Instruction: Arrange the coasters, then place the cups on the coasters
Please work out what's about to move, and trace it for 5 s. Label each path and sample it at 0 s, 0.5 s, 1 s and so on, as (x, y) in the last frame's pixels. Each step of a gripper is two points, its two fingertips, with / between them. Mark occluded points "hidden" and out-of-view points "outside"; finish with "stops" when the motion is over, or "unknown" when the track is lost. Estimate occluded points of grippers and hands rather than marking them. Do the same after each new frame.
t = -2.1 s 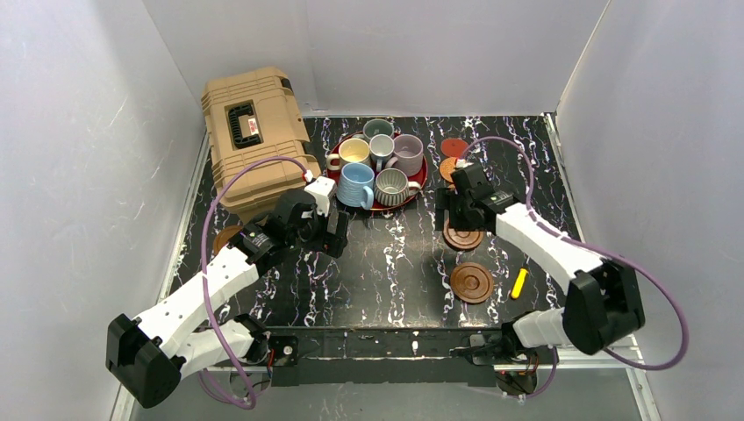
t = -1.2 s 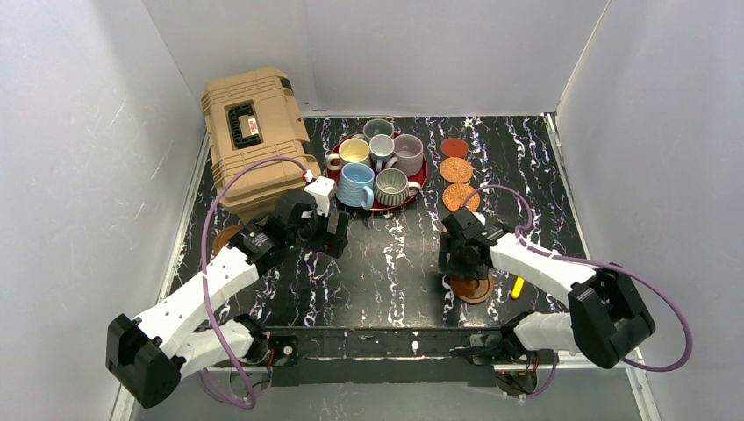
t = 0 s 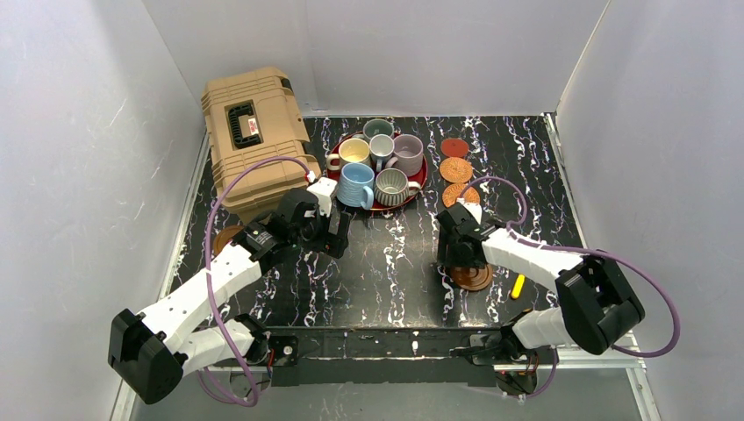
brown wooden coaster: (232, 242) (232, 242) (232, 242) (232, 242) hidden (232, 242) (232, 242) (232, 243) (233, 244) (239, 254) (240, 257)
robot's left gripper: (318, 233)/(349, 243) (318, 233)/(349, 243) (314, 236)/(345, 246) (264, 256)/(299, 250) (238, 256)/(267, 237) (234, 239)/(258, 221) (227, 249)/(254, 228) (230, 255)/(249, 239) (239, 251)/(255, 238) (257, 254)/(273, 242) (244, 252)/(263, 237)
robot's right gripper: (444, 262)/(469, 265) (442, 259)/(467, 262) (437, 255)/(468, 260) (444, 237)/(477, 242) (455, 226)/(487, 233) stops

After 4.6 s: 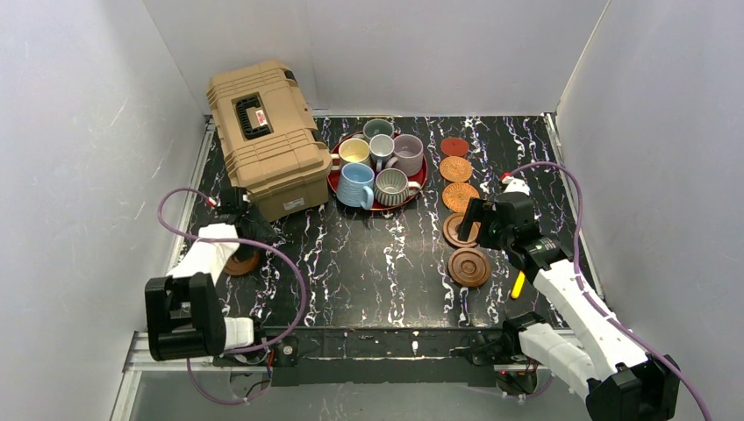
brown wooden coaster: (241, 257) (240, 257) (245, 259) (261, 266) (288, 273) (303, 278) (309, 280) (309, 280) (309, 280) (309, 280) (321, 280)
robot's left gripper: (258, 254)/(274, 241) (243, 256)/(262, 242) (253, 258)/(270, 245) (268, 266)/(281, 252) (298, 270)/(311, 260) (320, 268)/(340, 263) (292, 282)/(316, 276) (286, 282)/(305, 275) (292, 282)/(309, 277) (289, 285)/(306, 280) (300, 283)/(310, 280)
robot's right gripper: (459, 227)/(491, 235) (459, 227)/(490, 235) (460, 226)/(492, 234) (460, 226)/(492, 234) (458, 227)/(490, 234) (454, 237)/(486, 243) (452, 241)/(483, 248) (450, 241)/(482, 248) (447, 254)/(477, 260) (444, 257)/(470, 264) (444, 259)/(469, 265)

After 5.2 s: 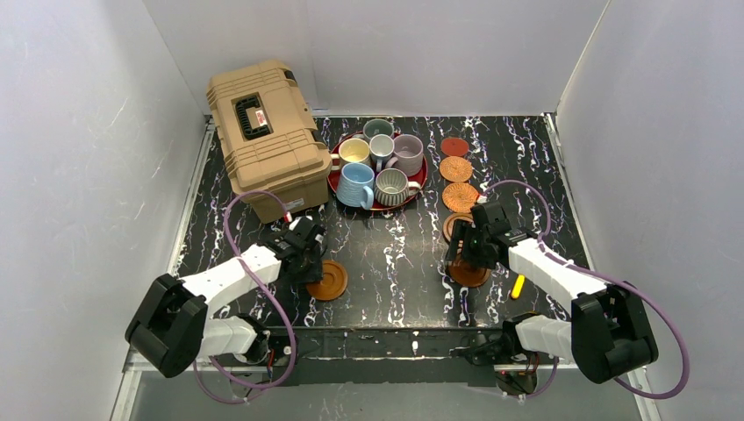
brown wooden coaster: (327, 280) (338, 282) (359, 286) (399, 301) (413, 307) (414, 307) (414, 307) (414, 307) (418, 308) (452, 308) (465, 307)
robot's left gripper: (310, 282)/(320, 280) (322, 283)/(331, 282) (342, 285)/(351, 286) (384, 293)/(392, 295) (387, 293)/(403, 297) (342, 242)/(374, 248) (321, 234)/(350, 242) (317, 228)/(348, 237) stops
robot's right gripper: (447, 256)/(472, 263) (446, 251)/(471, 259) (445, 250)/(471, 257) (446, 248)/(475, 256) (451, 249)/(481, 257) (422, 276)/(450, 277) (394, 300)/(418, 297) (388, 307)/(413, 302) (395, 309)/(418, 306) (430, 304)/(452, 305) (443, 296)/(465, 298)

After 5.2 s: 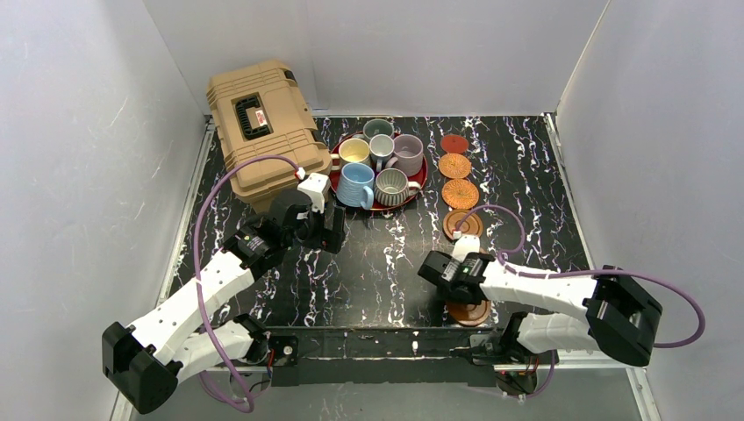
robot's left gripper: (314, 226)/(345, 235) (313, 226)/(345, 234) (313, 226)/(344, 234) (311, 225)/(343, 233) (309, 223)/(341, 231) (308, 223)/(340, 231) (307, 224)/(340, 232) (307, 224)/(340, 232) (307, 224)/(340, 232) (308, 223)/(340, 231) (324, 179)/(357, 188)
robot's right gripper: (446, 293)/(468, 296) (450, 290)/(472, 293) (454, 289)/(476, 292) (442, 274)/(475, 278) (458, 241)/(492, 248) (477, 254)/(501, 264) (475, 255)/(497, 264) (473, 258)/(493, 266) (471, 258)/(490, 266) (470, 250)/(497, 262) (444, 210)/(471, 215)

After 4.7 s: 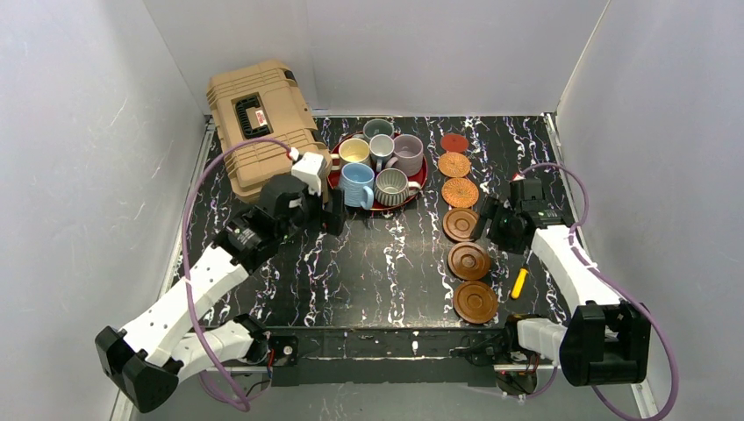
gray mug with white interior: (382, 151) (382, 151) (382, 151) (382, 151) (382, 151) (380, 150) (382, 140) (401, 147) (450, 132) (456, 142) (463, 152)
robot's left gripper: (315, 205)/(348, 213) (323, 190)/(356, 199) (323, 189)/(356, 197) (322, 188)/(355, 196) (322, 188)/(354, 196) (321, 188)/(354, 196) (321, 188)/(354, 196) (320, 188)/(353, 195) (320, 187)/(353, 195) (320, 187)/(353, 195) (335, 186)/(365, 196)
robot's right gripper: (470, 235)/(498, 247) (418, 192)/(441, 194) (386, 165)/(405, 169) (380, 152)/(399, 158) (383, 154)/(394, 158) (386, 153)/(391, 156) (391, 136)/(395, 138) (407, 145)/(409, 146) (468, 135)/(470, 137) (483, 150)/(484, 152) (472, 159)/(473, 161)

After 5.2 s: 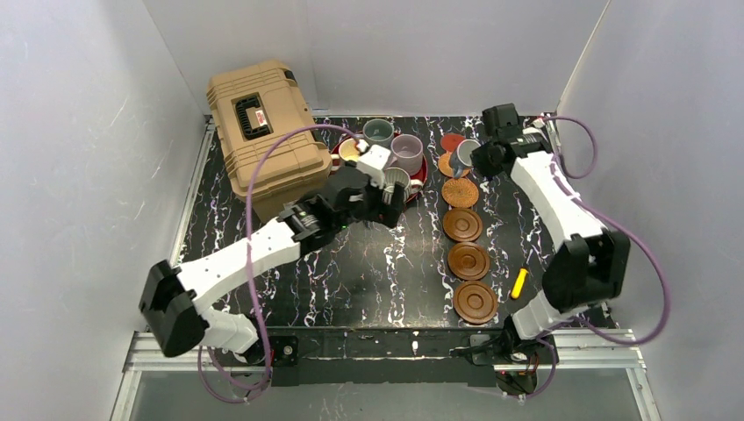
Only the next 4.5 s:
gray mug with white interior: (466, 157) (469, 166) (469, 173) (466, 178) (460, 187) hidden (422, 270) (417, 276) (406, 281) (395, 283)
robot's left gripper: (373, 190)/(403, 204) (415, 191)/(445, 209) (442, 188)/(468, 210) (447, 194)/(450, 197) (447, 208)/(450, 211) (434, 231)/(438, 234) (424, 242)/(427, 245) (412, 257)/(412, 257) (401, 262)/(401, 262) (385, 265)/(385, 265)
robot's right gripper: (476, 164)/(477, 166) (479, 174)/(480, 177) (475, 186)/(477, 189) (474, 187)/(475, 189) (470, 197)/(471, 200) (458, 219)/(459, 222) (454, 226)/(457, 230) (459, 224)/(465, 230) (440, 251)/(453, 261) (423, 271)/(438, 282)

